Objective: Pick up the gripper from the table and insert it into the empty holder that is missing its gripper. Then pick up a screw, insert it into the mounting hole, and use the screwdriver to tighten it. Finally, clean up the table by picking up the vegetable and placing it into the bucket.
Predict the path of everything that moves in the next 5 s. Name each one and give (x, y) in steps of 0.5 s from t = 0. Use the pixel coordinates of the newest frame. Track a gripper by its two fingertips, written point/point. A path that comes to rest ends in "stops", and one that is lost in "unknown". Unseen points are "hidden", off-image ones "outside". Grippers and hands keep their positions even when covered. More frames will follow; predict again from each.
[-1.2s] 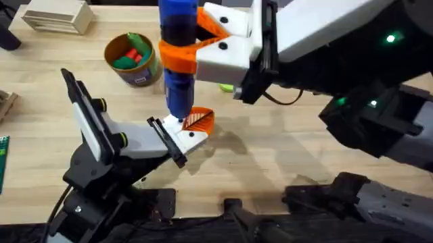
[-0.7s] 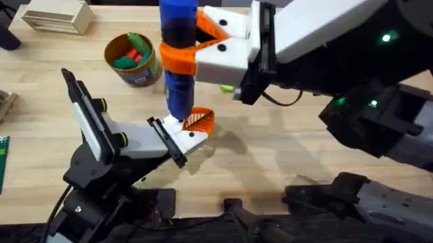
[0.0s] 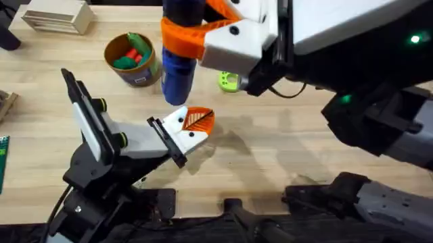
blue electric screwdriver: (181, 39) (254, 43) hidden hidden hidden (277, 72) hidden hidden hidden hidden hidden
green toy vegetable: hidden hidden hidden hidden hidden (167, 135) (167, 135) (167, 135) (167, 135) (154, 107) (141, 80)
left gripper: (212, 110)/(214, 113) (212, 110)/(214, 113) (212, 110)/(214, 113) (207, 103)/(217, 114) (199, 91)/(222, 117) (190, 91)/(211, 123) (179, 111)/(175, 135) (177, 117)/(176, 140) (173, 122)/(173, 140) (158, 96)/(158, 112) (143, 71)/(143, 84)
right gripper: (162, 20)/(177, 2) (239, 41)/(248, 20) (257, 72)/(261, 56) (261, 86)/(262, 70) (255, 87)/(255, 70) (251, 85)/(251, 68) (251, 77)/(252, 61) stops

